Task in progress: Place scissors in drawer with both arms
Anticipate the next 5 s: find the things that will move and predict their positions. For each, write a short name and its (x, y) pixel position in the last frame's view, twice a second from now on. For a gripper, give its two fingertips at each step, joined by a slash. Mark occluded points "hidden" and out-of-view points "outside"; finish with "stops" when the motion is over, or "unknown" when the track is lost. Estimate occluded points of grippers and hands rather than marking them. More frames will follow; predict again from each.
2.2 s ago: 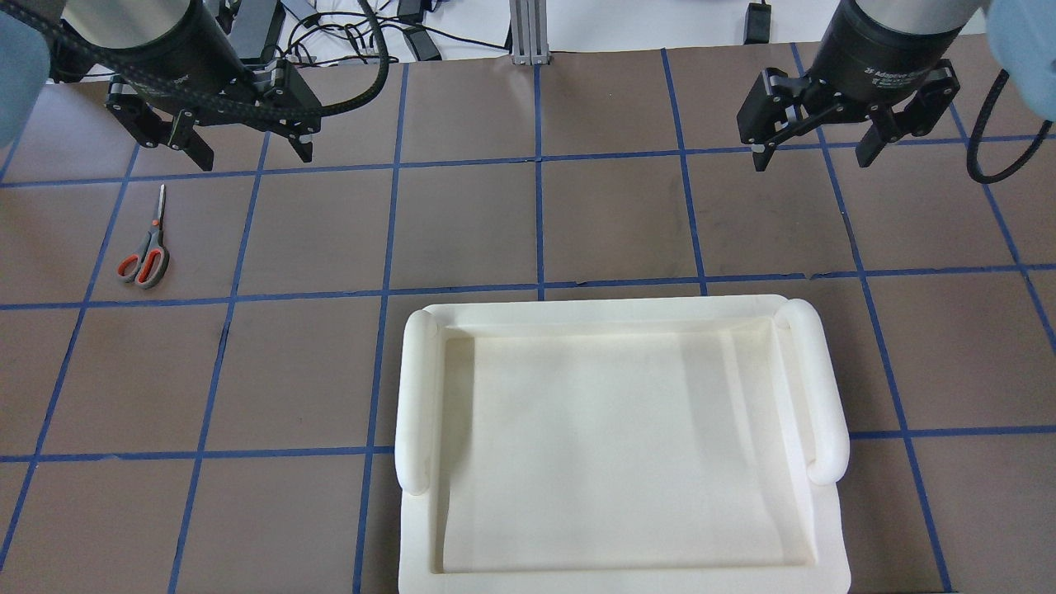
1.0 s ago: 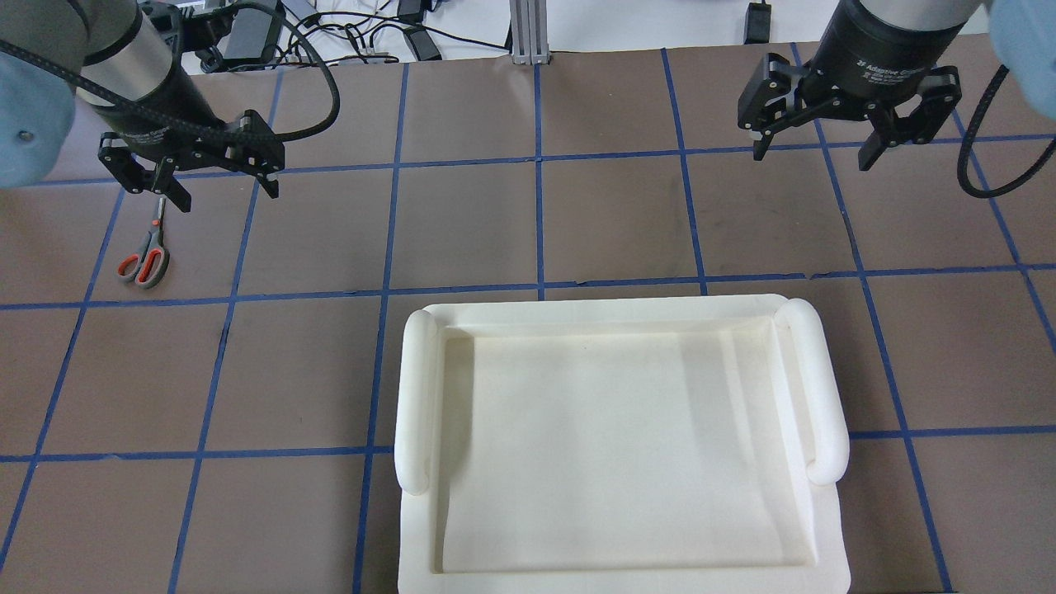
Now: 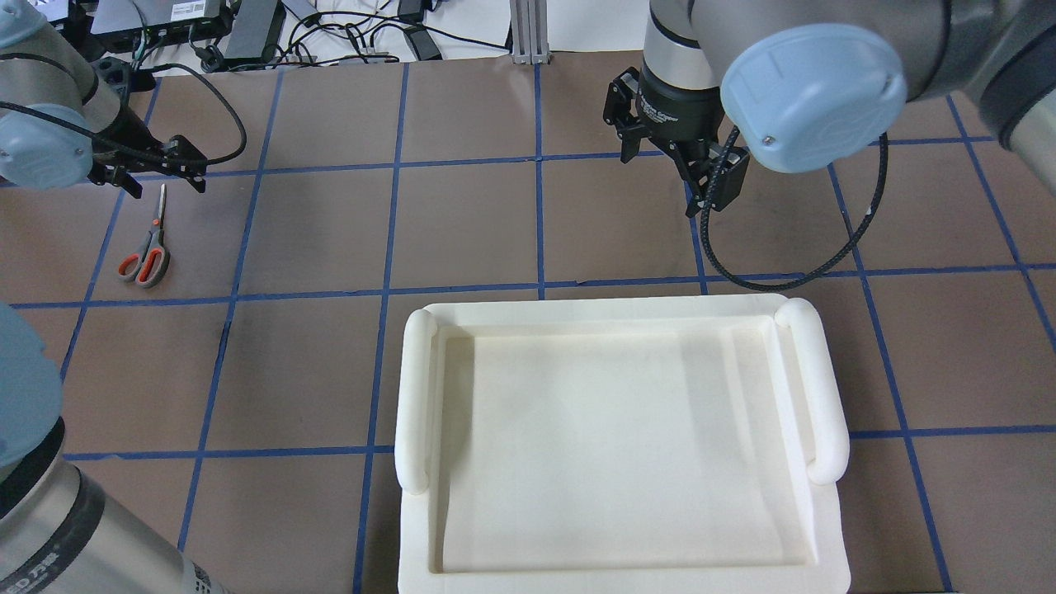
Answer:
orange-handled scissors: (148, 248) (148, 248) (148, 248) (148, 248) (148, 248) (148, 247) (143, 242) (134, 223) (122, 189) (102, 172) (154, 174)
robot's left gripper: (143, 195)/(202, 190) (142, 214)/(194, 212) (131, 234)/(182, 234) (135, 239)/(181, 239) (150, 242)/(172, 242) (148, 240)/(167, 240) (144, 236)/(162, 236) (135, 220)/(153, 220) (129, 176)/(148, 181) (101, 163)/(109, 181) (175, 156)/(176, 179)
robot's right gripper: (633, 161)/(693, 211) (592, 197)/(633, 250) (578, 221)/(606, 275) (561, 249)/(583, 302) (562, 266)/(583, 316) (567, 273)/(588, 322) (566, 277)/(586, 326) (561, 285)/(581, 334) (562, 290)/(583, 338) stops

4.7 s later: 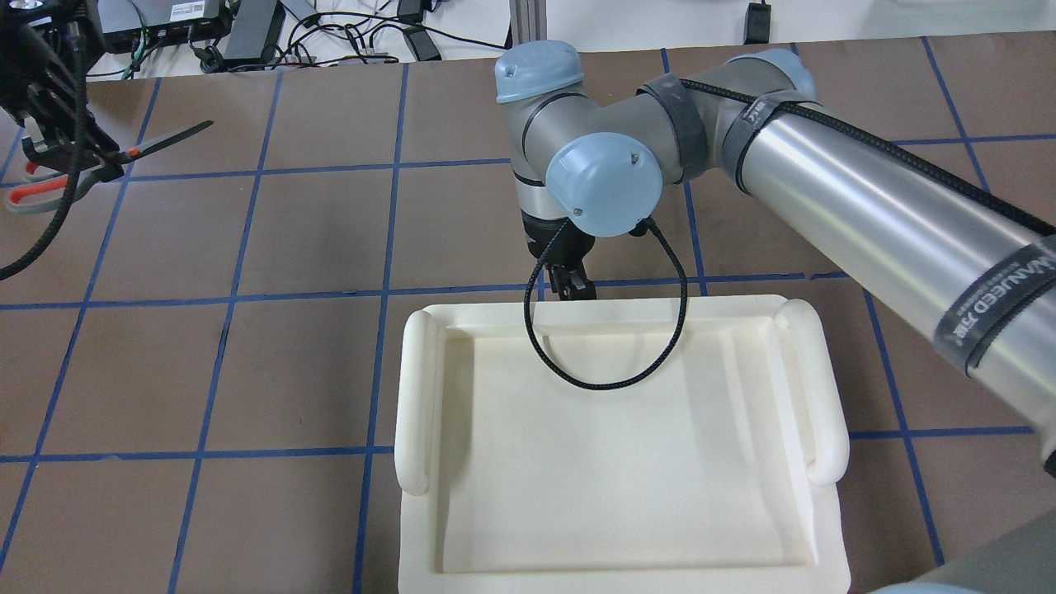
orange-handled scissors: (94, 168) (186, 177) (240, 178) (228, 164) (235, 149) (257, 155) (271, 164) (281, 172) (298, 175) (322, 181) (363, 193)
wooden drawer with white handle: hidden hidden hidden hidden (591, 384) (589, 363) (589, 341) (589, 320) (589, 308) (589, 299) (589, 299)
robot's left gripper: (114, 157)/(118, 177) (218, 166)/(216, 189) (261, 175)/(256, 197) (247, 153)/(245, 177) (260, 140)/(262, 164) (280, 146)/(282, 170) (292, 156)/(294, 179) (297, 164)/(299, 188) (314, 160)/(316, 185) (337, 173)/(338, 198) (391, 190)/(391, 213)
robot's right gripper: (564, 293)/(584, 339) (563, 293)/(584, 339) (563, 287)/(588, 332) (563, 273)/(592, 317) (560, 256)/(591, 299) (555, 235)/(587, 278) (560, 219)/(594, 260) (561, 199)/(595, 239) (561, 186)/(594, 227) (562, 171)/(595, 211) (559, 167)/(594, 207)

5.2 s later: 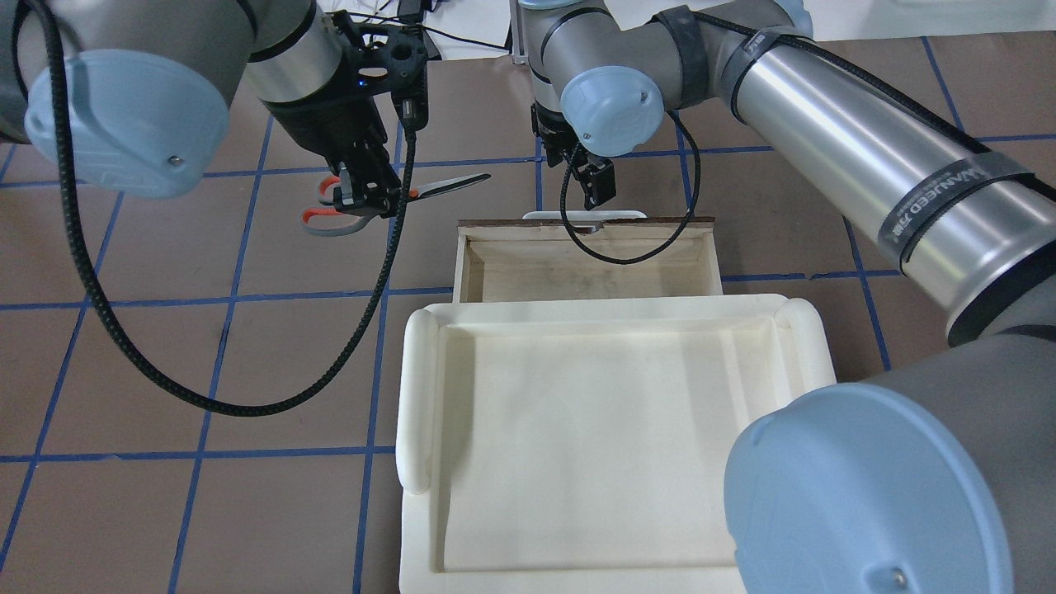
orange-handled scissors: (381, 198) (423, 220) (468, 236) (528, 255) (588, 273) (606, 291) (605, 294) stops
robot's left gripper: (412, 202)/(411, 225) (438, 215)/(436, 238) (473, 223)/(473, 245) (545, 241)/(547, 262) (593, 267)/(596, 288) (603, 285)/(606, 306) (607, 284)/(610, 309) (605, 257)/(614, 321) (595, 218)/(606, 282) (512, 119)/(539, 183) (356, 89)/(422, 133)
robot's right gripper: (560, 162)/(594, 203) (587, 146)/(631, 183) (642, 106)/(708, 130) (657, 91)/(733, 99) (680, 82)/(759, 81) (694, 110)/(776, 108) (706, 124)/(789, 119) (717, 134)/(804, 128) (722, 136)/(810, 130) (721, 135)/(810, 129) (726, 138)/(818, 132)

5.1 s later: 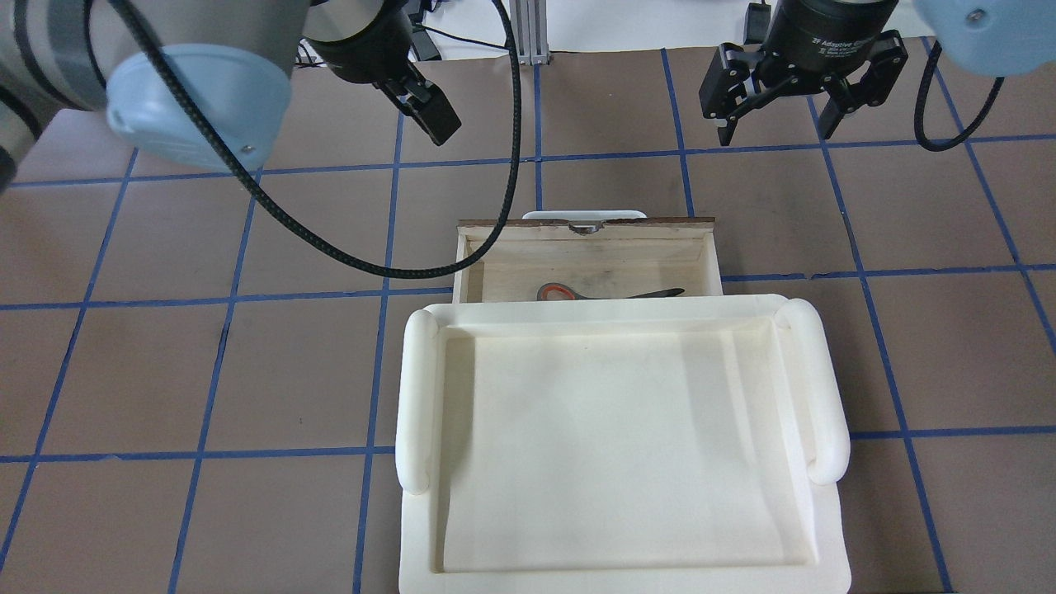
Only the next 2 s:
robot's left gripper: (335, 95)/(407, 133) (238, 159)/(329, 164) (241, 184)/(331, 177) stops

